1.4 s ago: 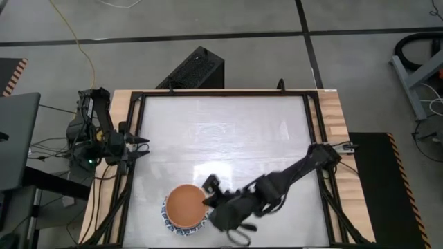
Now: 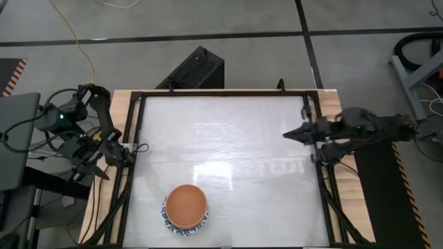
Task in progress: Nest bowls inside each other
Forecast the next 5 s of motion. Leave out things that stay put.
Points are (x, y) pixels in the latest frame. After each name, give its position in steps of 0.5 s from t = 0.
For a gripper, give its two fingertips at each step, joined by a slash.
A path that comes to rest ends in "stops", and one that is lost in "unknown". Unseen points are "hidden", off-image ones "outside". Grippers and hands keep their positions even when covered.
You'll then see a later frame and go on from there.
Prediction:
robot's left gripper: (119, 169)/(110, 180) (121, 139)/(114, 147) (139, 159)/(133, 165) (143, 187)/(137, 193) (139, 195)/(133, 200) (148, 186)/(143, 192) (142, 181)/(136, 186) (129, 189)/(121, 194) (124, 201)/(116, 205) (119, 203)/(110, 206) (129, 210)/(121, 213)
robot's right gripper: (279, 137)/(279, 136) (294, 134)/(294, 134) (285, 143)/(285, 142) (281, 145)/(281, 144) (276, 151)/(276, 150) (276, 152)/(276, 151) (282, 147)/(282, 146) (288, 146)/(287, 146) (287, 145)/(286, 144) (287, 143)/(287, 142) (279, 151)/(278, 150)

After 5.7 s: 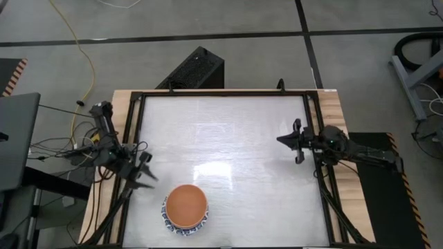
robot's left gripper: (156, 184)/(152, 190) (164, 173)/(161, 180) (169, 169)/(166, 176) (173, 152)/(172, 159) (173, 150)/(172, 156) stops
robot's right gripper: (276, 140)/(276, 139) (276, 137)/(276, 136) (276, 137)/(276, 136) (277, 129)/(278, 128) (278, 126)/(278, 125) (277, 128)/(277, 127) (277, 128)/(277, 127) (277, 127)/(277, 126) (275, 135)/(275, 134) stops

